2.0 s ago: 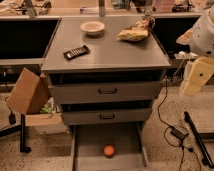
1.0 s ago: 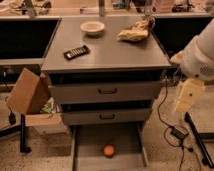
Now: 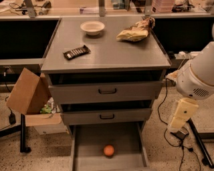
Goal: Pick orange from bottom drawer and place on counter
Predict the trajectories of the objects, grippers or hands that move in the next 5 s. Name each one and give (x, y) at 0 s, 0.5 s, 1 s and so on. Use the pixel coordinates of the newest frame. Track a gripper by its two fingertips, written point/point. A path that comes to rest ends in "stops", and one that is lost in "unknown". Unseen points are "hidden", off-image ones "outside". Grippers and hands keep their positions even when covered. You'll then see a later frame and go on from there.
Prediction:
robot gripper with yellowish fingers: (166, 76)/(171, 131) (156, 90)/(160, 143) (148, 98)/(151, 147) (142, 104)/(144, 149) (134, 111)/(137, 152) (129, 116)/(132, 153) (124, 121)/(127, 154) (123, 122)/(126, 154) (119, 126)/(122, 157) (114, 130)/(119, 160) (111, 134)/(117, 162)

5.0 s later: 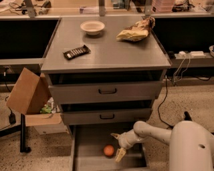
orange: (109, 150) (109, 150) (109, 150) (109, 150) (109, 150) (109, 151) (109, 152) (110, 146) (111, 140) (112, 136) (110, 135)
robot gripper with yellowish fingers: (111, 134)/(117, 162) (110, 135)/(115, 162) (110, 136)/(115, 161) (110, 137)/(114, 162) (109, 138)/(114, 162) (109, 142)/(112, 161) (109, 145)/(109, 159) (110, 139)/(110, 153) (111, 133)/(111, 148) (111, 128)/(111, 144) (110, 127)/(110, 143)

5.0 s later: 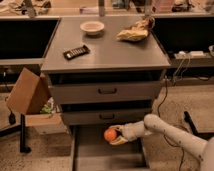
orange: (110, 135) (111, 134) (109, 135) (109, 131) (107, 122) (106, 116) (114, 99) (122, 89) (129, 78) (123, 62) (117, 46)
robot gripper with yellowish fingers: (110, 127)/(110, 143) (109, 126)/(111, 143) (107, 126)/(109, 145) (106, 122)/(109, 142) (104, 112)/(107, 133) (103, 106)/(106, 128) (112, 89)/(113, 111) (120, 78)/(119, 100) (129, 67)/(125, 90) (124, 51)/(120, 73) (119, 36)/(114, 57)

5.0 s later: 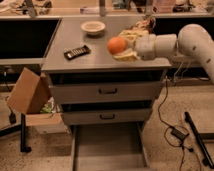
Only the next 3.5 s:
orange: (117, 46) (115, 43) (112, 39) (113, 40) (113, 40) (113, 41) (112, 42) (110, 43)
robot gripper with yellowish fingers: (119, 36)/(114, 57) (118, 34)/(111, 52) (117, 33)/(108, 47) (118, 34)/(109, 47) (118, 35)/(109, 48) (118, 36)/(108, 49) (117, 36)/(108, 51) (117, 37)/(108, 55)

